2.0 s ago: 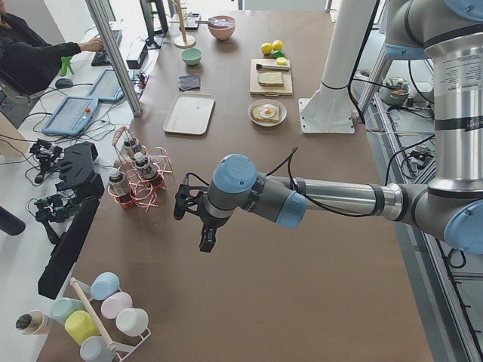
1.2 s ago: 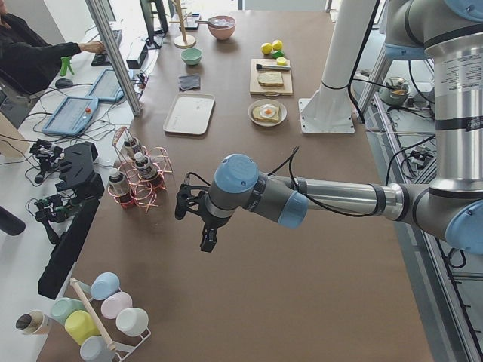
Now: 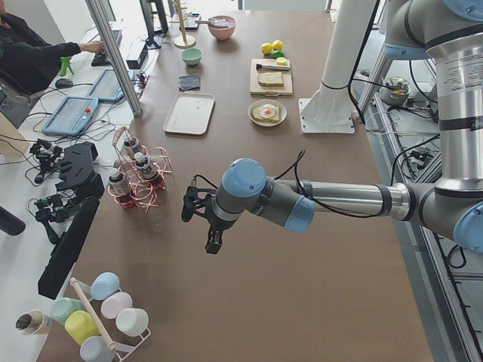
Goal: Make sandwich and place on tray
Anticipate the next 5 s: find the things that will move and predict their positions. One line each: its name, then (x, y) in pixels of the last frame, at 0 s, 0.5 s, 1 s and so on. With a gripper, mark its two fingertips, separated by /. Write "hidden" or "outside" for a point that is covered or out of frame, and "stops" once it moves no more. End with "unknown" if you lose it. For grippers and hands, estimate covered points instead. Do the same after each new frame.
robot's left gripper: (209, 247)/(213, 219) (210, 248)/(214, 220) (210, 247)/(214, 220) (210, 247)/(214, 219) (209, 246)/(214, 219) (208, 245)/(213, 218) (208, 245)/(213, 217) (207, 230)/(210, 203) (214, 201)/(213, 176) (220, 174)/(217, 152) (227, 162)/(224, 142)
robot's right gripper: (232, 1)/outside (232, 1)/outside (232, 1)/outside (233, 1)/outside (234, 2)/outside (235, 2)/outside (234, 3)/outside (234, 9)/(231, 4) (234, 16)/(232, 12) (237, 29)/(236, 26) (244, 48)/(244, 44)

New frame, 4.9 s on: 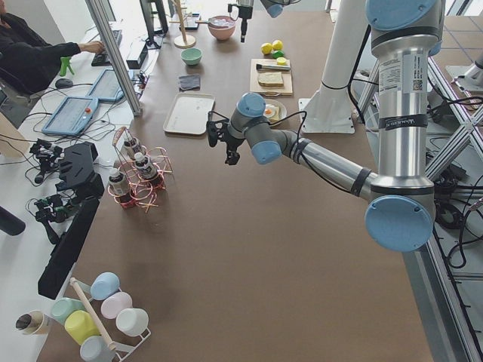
plain bread slice: (270, 78) (270, 78) (270, 78) (270, 78) (270, 78) (270, 78) (270, 78) (268, 78) (266, 77) (265, 81) (266, 91)
robot's right gripper: (243, 44)/(243, 41) (254, 64)/(253, 59) (261, 70)/(259, 66) (263, 73)/(263, 70) (266, 73)/(265, 70) (269, 75)/(267, 72) (269, 77)/(268, 73) (267, 75)/(267, 74) (266, 69)/(266, 69) (263, 79)/(263, 79) (267, 97)/(267, 96)

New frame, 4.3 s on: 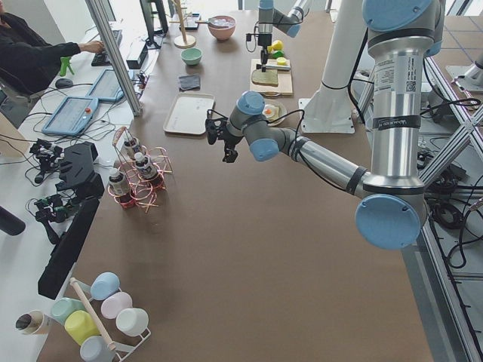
plain bread slice: (265, 77) (265, 87) (266, 98) (266, 108) (266, 109) (266, 109) hidden hidden hidden (266, 109) (266, 109)
robot's left gripper: (224, 161)/(220, 141) (223, 163)/(218, 143) (222, 165)/(218, 146) (222, 166)/(218, 146) (222, 165)/(218, 145) (226, 157)/(222, 138) (240, 139)/(236, 122) (251, 133)/(249, 123) (258, 130)/(256, 120) (265, 130)/(263, 121) (264, 129)/(263, 121)
robot's right gripper: (264, 73)/(264, 73) (266, 90)/(265, 90) (265, 104)/(265, 103) (264, 107)/(264, 106) (259, 101)/(258, 98) (252, 82)/(252, 81) (239, 62)/(241, 60) (237, 52)/(240, 51) stops

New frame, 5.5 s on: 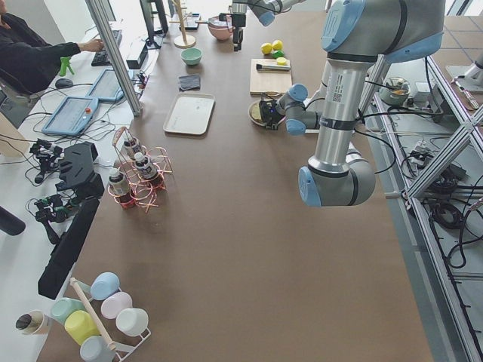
plain bread slice: (266, 109) (261, 109) (253, 106) (240, 101) (227, 97) (212, 98) (197, 103) (186, 106) stops
round white plate: (267, 112) (264, 112) (256, 110) (243, 105) (230, 101) (215, 103) (201, 107) (189, 111) stops
bread slice with fried egg: (266, 112) (262, 112) (254, 110) (241, 106) (228, 101) (214, 103) (199, 107) (187, 111) stops
robot's left gripper: (264, 128)/(263, 123) (264, 128)/(263, 124) (263, 126)/(263, 125) (260, 115)/(260, 115) (241, 114)/(241, 114) (211, 116)/(211, 115) (197, 122)/(197, 122) (197, 122)/(196, 121) (197, 125)/(195, 120) (199, 125)/(196, 118) (212, 123)/(205, 109)

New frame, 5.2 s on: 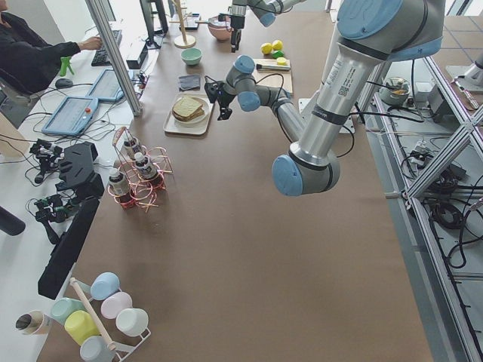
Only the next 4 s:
robot's left gripper: (218, 120)/(212, 105) (224, 127)/(220, 111) (207, 141)/(208, 127) (190, 176)/(196, 157) (195, 214)/(200, 190) (202, 224)/(207, 198) (206, 241)/(211, 215) (203, 252)/(208, 226) (202, 255)/(208, 229)
robot's right gripper: (233, 54)/(236, 51) (228, 43)/(230, 37) (230, 27)/(228, 19) (235, 13)/(233, 7) (239, 9)/(238, 3) stops

